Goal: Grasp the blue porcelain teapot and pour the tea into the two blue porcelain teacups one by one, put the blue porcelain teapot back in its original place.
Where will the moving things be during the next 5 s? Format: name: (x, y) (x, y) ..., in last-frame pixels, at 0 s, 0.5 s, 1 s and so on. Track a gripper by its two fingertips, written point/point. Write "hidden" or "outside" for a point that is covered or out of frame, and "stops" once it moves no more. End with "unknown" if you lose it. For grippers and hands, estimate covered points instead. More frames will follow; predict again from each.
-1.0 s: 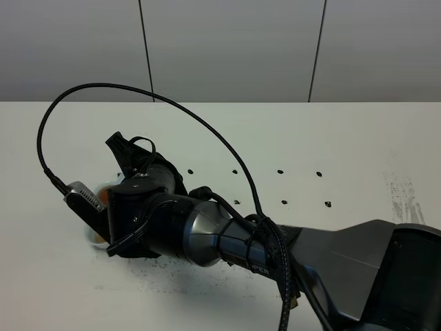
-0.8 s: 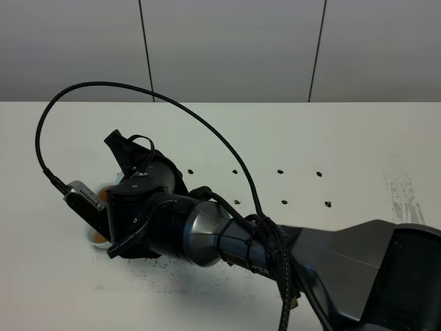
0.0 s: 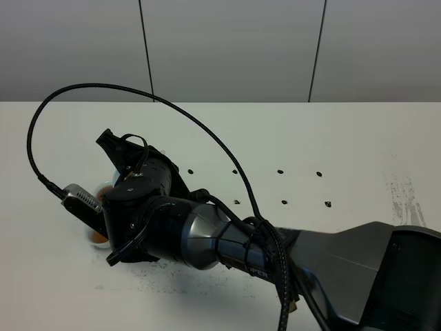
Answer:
pale blue porcelain teapot: (134, 183) (134, 181) (132, 180) (131, 180) hidden (136, 195) (144, 198) (155, 207) (154, 225) (177, 204) (255, 206)
black robot gripper: (156, 171)/(150, 166) (154, 169)/(148, 164) (152, 167)/(146, 163) (152, 167)/(145, 163) (159, 179)/(153, 173) (166, 197)/(164, 190) (170, 213)/(173, 206) (174, 230)/(180, 225) (173, 249)/(179, 243) (195, 227)/(201, 222) (269, 232)/(276, 228)

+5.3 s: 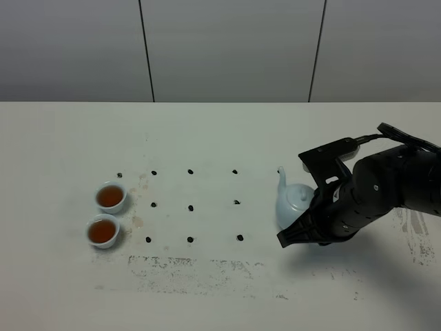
pale blue porcelain teapot: (298, 208) (322, 215) (337, 220) (340, 221) stops
black robot gripper: (310, 234)/(318, 231) (334, 243)/(341, 239) (349, 248)/(357, 244) (352, 249)/(360, 245) (350, 251)/(362, 246) (344, 248)/(371, 240) (375, 216)/(408, 208) outside outside outside outside

